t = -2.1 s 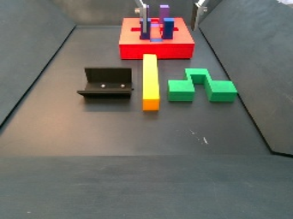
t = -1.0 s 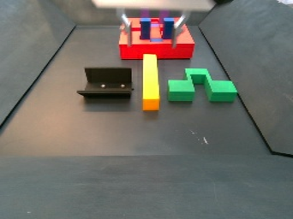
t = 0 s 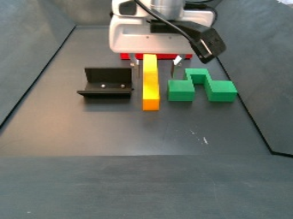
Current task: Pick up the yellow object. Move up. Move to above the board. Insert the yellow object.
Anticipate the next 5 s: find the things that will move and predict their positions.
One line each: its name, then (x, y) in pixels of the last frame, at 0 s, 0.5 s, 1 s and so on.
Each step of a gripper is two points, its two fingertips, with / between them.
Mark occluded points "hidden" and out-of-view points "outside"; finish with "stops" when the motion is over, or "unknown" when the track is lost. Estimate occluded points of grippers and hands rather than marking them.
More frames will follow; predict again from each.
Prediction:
yellow bar: (151, 81) (151, 81) (151, 81) (153, 81) (155, 82) (158, 82) (161, 82) (160, 81) (159, 80) hidden hidden
gripper: (137, 75)/(170, 76) (138, 76)/(170, 77) (141, 76)/(171, 76) (143, 78)/(173, 78) (144, 80)/(174, 80) (144, 80)/(174, 80) (152, 80)/(166, 80) (152, 79)/(166, 79) (148, 79)/(162, 79) (149, 65)/(164, 65) (150, 19)/(167, 19)

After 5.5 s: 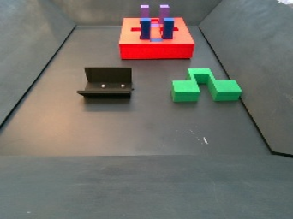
yellow bar: hidden hidden hidden hidden (153, 0) (154, 2) (156, 5) (157, 8) (155, 13) (155, 21) (155, 25)
gripper: outside outside outside outside outside (147, 5)/(158, 4) (148, 7)/(159, 7) (151, 8)/(162, 8) (148, 13)/(159, 12) (149, 23)/(159, 22) (149, 26)/(159, 25)

